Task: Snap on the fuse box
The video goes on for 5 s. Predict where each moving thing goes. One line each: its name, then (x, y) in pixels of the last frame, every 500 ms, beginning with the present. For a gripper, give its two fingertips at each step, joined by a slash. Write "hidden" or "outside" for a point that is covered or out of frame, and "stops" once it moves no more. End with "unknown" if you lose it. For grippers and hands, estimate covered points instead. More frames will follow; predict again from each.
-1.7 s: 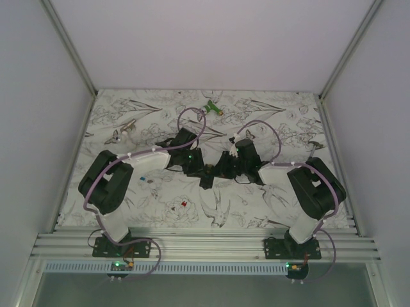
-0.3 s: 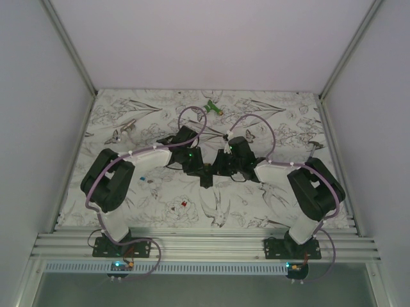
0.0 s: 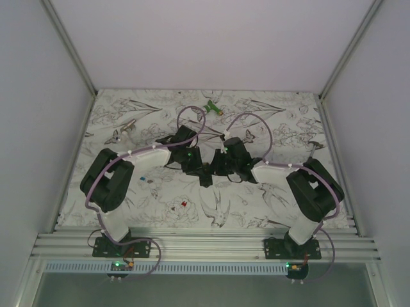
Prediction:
black fuse box: (205, 175) (207, 175) (209, 176) (209, 176) (208, 176) (203, 175) (205, 180) (207, 185) (208, 185) (212, 184) (213, 181)
robot's left gripper: (202, 175)/(206, 174) (203, 177)/(207, 176) (202, 176)/(208, 175) (198, 177)/(207, 176) (195, 183)/(206, 182) (179, 175)/(194, 175) (178, 179)/(190, 179) (181, 183)/(191, 182) (187, 184)/(195, 183) (192, 186)/(200, 186) (193, 184)/(202, 184)
robot's right gripper: (208, 174)/(209, 174) (209, 174)/(211, 174) (221, 168)/(226, 168) (214, 171)/(221, 171) (209, 159)/(215, 159) (207, 155)/(213, 155) (205, 164)/(207, 163) (217, 179)/(219, 179) (222, 188)/(225, 187) (222, 190)/(224, 189) (223, 185)/(225, 184)

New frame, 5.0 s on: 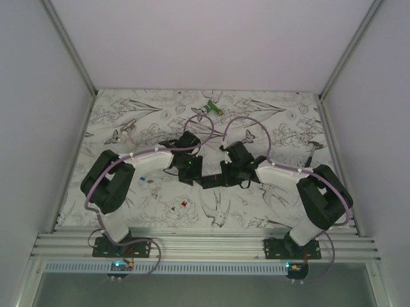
robot's left gripper: (193, 184)/(202, 184) (193, 180)/(201, 179) (198, 180)/(204, 179) (201, 179)/(206, 178) (202, 180)/(206, 179) (202, 180)/(206, 179) (201, 179)/(206, 178) (185, 176)/(195, 175) (179, 197)/(190, 199) (180, 200)/(189, 202) (180, 202)/(187, 204)
robot's right gripper: (223, 184)/(225, 184) (214, 173)/(216, 172) (212, 177)/(213, 177) (211, 179)/(212, 179) (211, 179)/(211, 179) (211, 181)/(211, 181) (212, 179)/(212, 179) (214, 178)/(219, 175) (225, 173)/(242, 168) (229, 170)/(248, 167) (229, 170)/(248, 167)

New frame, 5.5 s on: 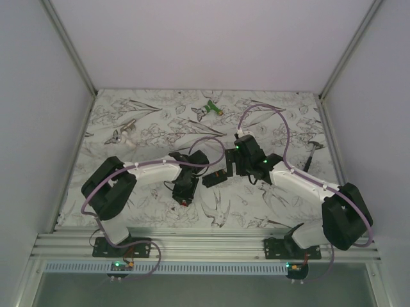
small red fuse: (184, 203) (184, 203) (183, 203) (185, 190) (188, 176) (191, 165) hidden hidden hidden hidden (214, 174)
robot's left gripper: (182, 203)/(187, 205) (181, 203)/(188, 204) (182, 203)/(186, 203) (185, 189)/(189, 187) (188, 168)/(191, 165) (190, 163)/(192, 160) (192, 163)/(194, 159) (193, 161)/(195, 157) (187, 164)/(194, 155) (174, 169)/(187, 160) (164, 172)/(184, 165)
robot's right gripper: (228, 170)/(247, 167) (229, 172)/(248, 169) (228, 173)/(247, 170) (211, 175)/(228, 171) (201, 172)/(212, 167) (192, 165)/(199, 161) (192, 163)/(196, 161) (194, 160)/(194, 160) (195, 162)/(195, 162) (206, 165)/(206, 165) (212, 175)/(212, 175)

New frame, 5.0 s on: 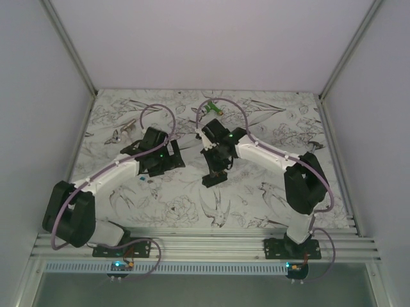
robot's left gripper: (164, 172)/(184, 165) (158, 171)/(179, 167) (153, 172)/(174, 168) (153, 172)/(174, 168) (153, 172)/(174, 168) (153, 172)/(174, 168) (153, 172)/(174, 168) (153, 173)/(174, 168) (153, 172)/(174, 168) (154, 173)/(175, 168) (159, 174)/(180, 167)

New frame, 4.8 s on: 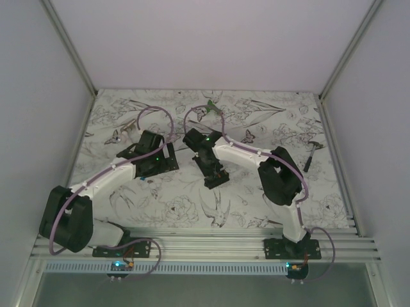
black fuse box: (217, 179) (216, 179) (216, 179) (214, 177) (210, 173) (211, 172) (213, 174) stops
small red fuse: (218, 176) (218, 175) (218, 175) (218, 175) hidden (212, 169) stops
robot's left gripper: (157, 173)/(177, 167) (168, 177)/(187, 171) (187, 176)/(203, 172) (199, 173)/(211, 171) (199, 179)/(209, 177) (200, 171)/(208, 170) (208, 176)/(214, 175) (207, 175)/(212, 174) (208, 175)/(212, 175) stops
robot's right gripper: (211, 180)/(212, 179) (205, 176)/(211, 173) (219, 177)/(227, 176) (216, 173)/(224, 174) (210, 169)/(218, 169) (214, 173)/(222, 174) (218, 172)/(224, 174) (216, 174)/(220, 175) stops

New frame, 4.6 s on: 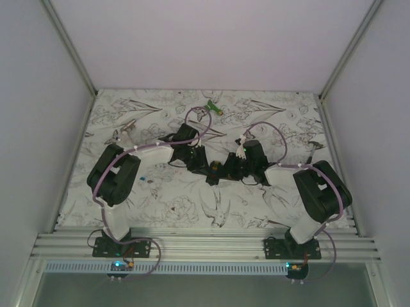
black fuse box: (214, 173) (214, 173) (212, 172) (210, 171) (208, 171) (207, 173) (205, 177) stops
small red fuse: (214, 169) (214, 169) (212, 168) (209, 168) (207, 168) (206, 170) (206, 174) (205, 177) stops
robot's left gripper: (210, 175)/(212, 174) (211, 175)/(213, 175) (210, 174)/(212, 174) (209, 175)/(210, 174) (207, 176)/(208, 175) (205, 176)/(207, 175) (200, 180)/(203, 179) (183, 179)/(195, 176) (163, 182)/(181, 174) stops
robot's right gripper: (216, 176)/(218, 176) (216, 175)/(219, 176) (215, 172)/(216, 172) (213, 171)/(214, 172) (212, 172)/(213, 172) (211, 173)/(211, 173) (208, 180)/(209, 180) (210, 178)/(211, 177) (201, 178)/(202, 177) (202, 180)/(203, 180) (202, 180)/(202, 180)

